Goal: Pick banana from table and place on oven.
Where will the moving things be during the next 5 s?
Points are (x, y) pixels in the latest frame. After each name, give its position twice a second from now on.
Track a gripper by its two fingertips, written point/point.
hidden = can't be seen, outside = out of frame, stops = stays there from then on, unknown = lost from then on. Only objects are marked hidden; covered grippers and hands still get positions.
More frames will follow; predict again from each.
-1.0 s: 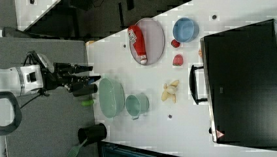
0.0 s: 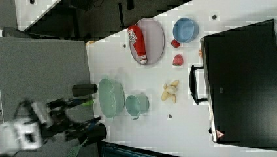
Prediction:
peeled toy banana: (171, 91) (171, 91) (171, 91) (171, 91) (169, 91) (159, 87) (149, 84) (141, 82) (133, 81) (157, 80) (211, 77)
black two-finger gripper: (91, 100)/(101, 118) (114, 95)/(124, 111) (137, 90)/(147, 104) (158, 86)/(168, 98) (163, 90)/(173, 102) (154, 89)/(163, 97) (144, 87)/(152, 93) (135, 85)/(143, 91) (126, 83)/(135, 90) (149, 82)/(157, 91) (201, 82)/(207, 94)

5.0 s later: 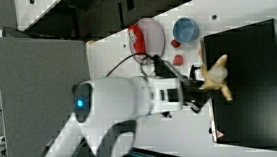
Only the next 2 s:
peeled toy banana: (216, 77) (220, 85) (224, 92) (227, 96) (227, 96)
black two-finger gripper: (205, 82)/(211, 94) (205, 83)/(215, 95) (204, 83)/(219, 96) (164, 82)/(182, 97) (117, 80)/(136, 99)

